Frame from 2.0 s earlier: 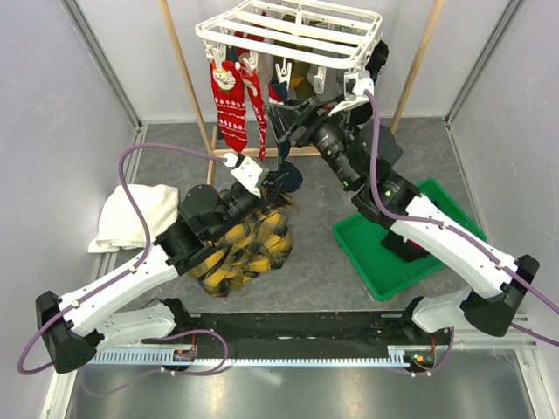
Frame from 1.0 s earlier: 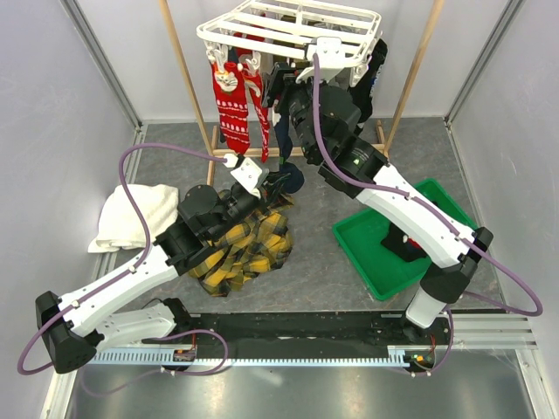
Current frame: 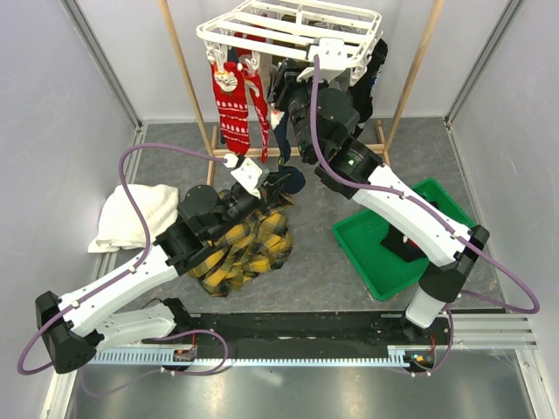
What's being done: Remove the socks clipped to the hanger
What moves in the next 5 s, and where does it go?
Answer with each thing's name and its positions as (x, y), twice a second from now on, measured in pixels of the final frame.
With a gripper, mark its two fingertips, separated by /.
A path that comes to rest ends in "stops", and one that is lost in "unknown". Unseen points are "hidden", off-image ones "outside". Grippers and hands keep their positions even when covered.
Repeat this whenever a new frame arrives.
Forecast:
navy Santa sock: (283, 141) (285, 166) (285, 183) (285, 189) (286, 202) (321, 203) (374, 215) (393, 226) (395, 232) stops
red cat sock: (258, 108) (257, 108) (257, 108) (258, 108) (257, 109) (257, 109) (258, 108) (258, 108) (258, 108) (266, 108) (276, 123)
robot's left gripper: (290, 173)/(290, 173) (290, 173)/(290, 173) (290, 173)/(290, 173) (290, 175)/(290, 175) (302, 194)/(302, 194) (290, 175)/(307, 200) (266, 160)/(292, 175) (246, 147)/(274, 155) (249, 142)/(276, 151) (271, 145)/(271, 145) (289, 164)/(289, 164)
robot's right gripper: (273, 66)/(293, 67) (283, 63)/(286, 63) (270, 70)/(296, 71) (302, 149)/(331, 135) (298, 204)/(311, 182) (322, 192)/(322, 192) (395, 190)/(395, 190) (414, 222)/(415, 223) (406, 212)/(435, 230) (387, 185)/(416, 195) (341, 138)/(363, 139)

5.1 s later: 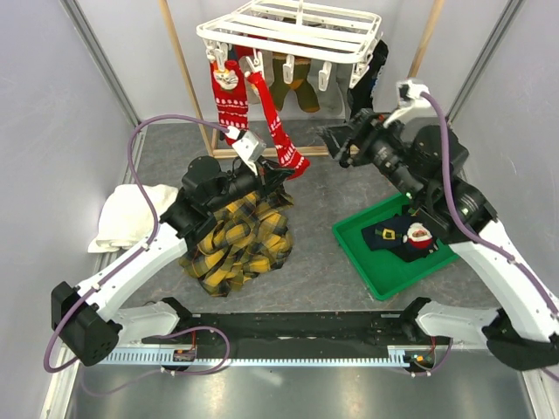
red cat sock: (278, 127) (281, 134) (284, 137) (284, 142) (280, 156) (278, 182) (280, 185) (283, 191) (284, 196) (296, 198) (356, 203)
red cat sock: (231, 105) (239, 109) (244, 111) (243, 111) (239, 109) (240, 110) (241, 105) (234, 103) stops
robot's left gripper: (294, 169)/(294, 169) (294, 175)/(294, 175) (294, 176)/(294, 176) (293, 176)/(293, 176) (293, 177)/(293, 177) (293, 177)/(293, 177) (292, 177)/(292, 177) (298, 190)/(298, 190) (302, 196)/(302, 196) (293, 176)/(301, 194) (266, 155)/(289, 173)
robot's right gripper: (319, 128)/(342, 126) (259, 92)/(292, 84) (253, 78)/(287, 74) (255, 67)/(285, 65) (268, 62)/(270, 62) (261, 74)/(277, 73) (304, 148)/(334, 130) (307, 212)/(325, 180) (303, 199)/(305, 195) (313, 195)/(313, 195) (382, 188)/(382, 188)

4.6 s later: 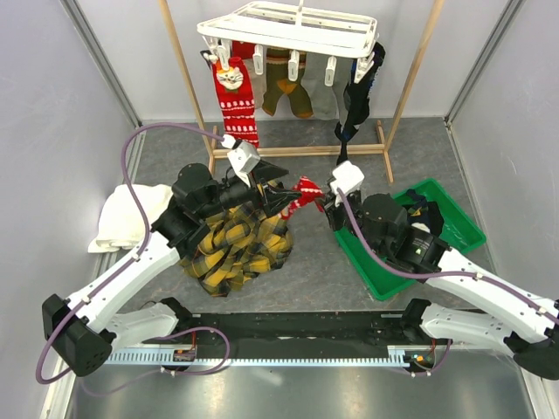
white clip hanger: (290, 35) (290, 35) (290, 36) (290, 35) (290, 36) (290, 36) (291, 36) (297, 35) (301, 34) stops
red cat sock: (300, 198) (368, 205) hidden hidden (405, 253) stops
red cat sock: (236, 103) (235, 104) (232, 102) (232, 103) (240, 102) (248, 103) (252, 110) (264, 119) (272, 125) (276, 125) (278, 127)
slate blue patterned sock: (224, 94) (224, 94) (223, 94) (223, 94) (220, 93) (219, 94) (223, 96) (229, 100) (231, 100) (236, 108) (235, 106)
robot's left gripper: (289, 171)/(301, 192) (263, 154)/(287, 171) (245, 149)/(274, 160) (231, 154)/(260, 158) (229, 132)/(256, 134) (258, 132)/(258, 132) (259, 144)/(259, 144) (279, 159)/(279, 159) (286, 166)/(286, 166) (292, 171)/(292, 171) (266, 132)/(282, 143)
robot's right gripper: (319, 196)/(319, 196) (391, 189)/(391, 189) (416, 227)/(417, 227) (398, 214)/(430, 227) (390, 204)/(423, 212) (380, 199)/(413, 204) (368, 184)/(398, 186) (352, 122)/(378, 124) (295, 169)/(319, 155) (300, 173)/(304, 169) (301, 174)/(301, 174)

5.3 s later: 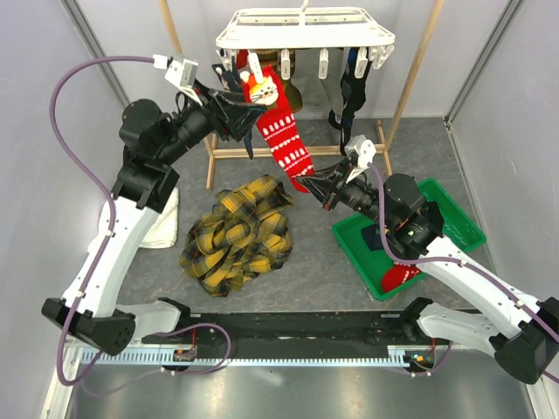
white clip hanger: (305, 34) (305, 34) (305, 34) (303, 34) (301, 34) (305, 34) (307, 34) (305, 34) (297, 34) (291, 35) (291, 35)
red cat sock: (279, 128) (274, 129) (272, 130) (271, 135) (290, 166) (349, 207) (388, 221) (402, 238) (406, 235) stops
slate blue patterned sock: (238, 108) (240, 108) (239, 107) (238, 107) (239, 109) (240, 109) (239, 109) (234, 106) (226, 98) (222, 93) (233, 105)
slate blue patterned sock: (243, 98) (244, 98) (243, 98) (242, 98) (243, 99) (244, 98) (245, 97) (241, 96) (237, 91) stops
robot's left gripper: (248, 96)/(265, 105) (239, 74)/(254, 79) (244, 66)/(258, 72) (249, 60)/(259, 63) (256, 61)/(256, 61) (254, 78)/(261, 80) (239, 117)/(253, 120) (209, 119)/(230, 121) (215, 105)/(236, 106) (224, 91)/(227, 91) (235, 100)/(235, 100)
robot's right gripper: (298, 176)/(298, 176) (291, 180)/(291, 180) (290, 179)/(290, 179) (289, 181)/(289, 181) (292, 182)/(292, 182) (347, 191)/(347, 191) (398, 198)/(398, 198) (406, 215)/(422, 222) (398, 192)/(429, 204) (387, 184)/(417, 193) (370, 175)/(395, 176)

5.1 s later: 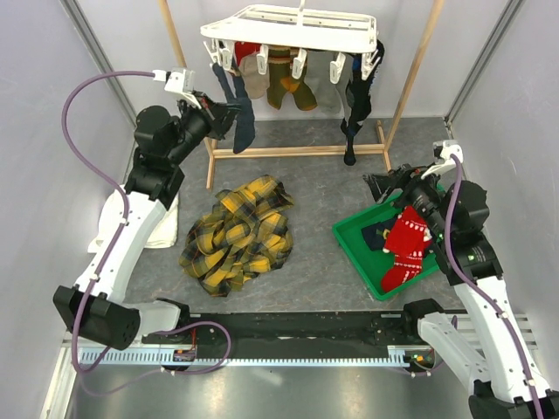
white clip hanger: (292, 35) (308, 33) (314, 33) (315, 33) (315, 33) (315, 33) (315, 33) (316, 33) (317, 33) (322, 33) (321, 32)
slate blue patterned sock: (238, 109) (260, 124) (276, 129) (282, 129) (284, 129) (284, 131) (282, 132) (295, 148) (324, 182) (368, 226) (383, 242)
slate blue patterned sock: (239, 91) (247, 101) (254, 107) (256, 109) (257, 109) (258, 111) (259, 110) (258, 112) (258, 111) (263, 113) (265, 118)
robot's left gripper: (240, 106)/(240, 106) (265, 123)/(265, 123) (279, 131)/(279, 131) (285, 132)/(285, 132) (268, 125)/(281, 128) (250, 82)/(266, 84) (248, 75)/(266, 76) (256, 65)/(257, 65) (259, 67)/(259, 67) (270, 75)/(270, 75) (273, 74)/(273, 74)
robot's right gripper: (366, 174)/(390, 171) (324, 164)/(346, 151) (269, 173)/(298, 156) (286, 147)/(286, 147) (289, 150)/(289, 150) (287, 153)/(287, 153) (285, 154)/(285, 154) (281, 157)/(281, 157) (312, 171)/(312, 171) (376, 216)/(376, 216) (379, 227)/(404, 236)

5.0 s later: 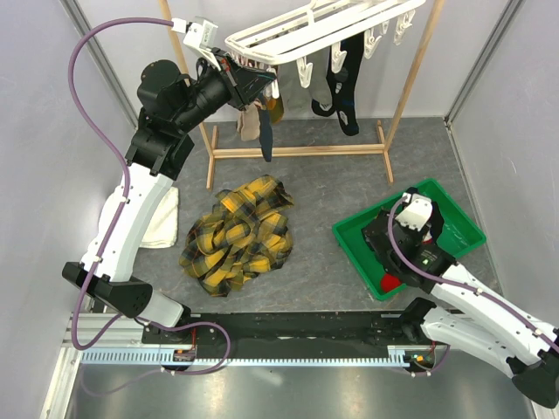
slate blue patterned sock: (265, 119) (267, 114) (267, 114) (270, 114) (272, 118) (263, 122) (259, 127) (257, 127) (254, 127) stops
robot's left gripper: (273, 74)/(273, 74) (277, 73)/(277, 73) (278, 72)/(278, 72) (279, 72)/(279, 72) (272, 79)/(282, 82) (239, 83)/(254, 85) (230, 79)/(247, 79) (239, 76)/(255, 79) (248, 72)/(268, 77) (248, 67)/(268, 73) (262, 66)/(262, 66)
robot's right gripper: (379, 227)/(404, 236) (333, 193)/(359, 189) (272, 141)/(298, 129) (265, 123)/(275, 117) (274, 119)/(274, 119) (264, 129)/(264, 129) (258, 138)/(258, 138) (255, 132)/(255, 132) (252, 131)/(252, 131) (248, 131)/(248, 131) (246, 131)/(246, 131)

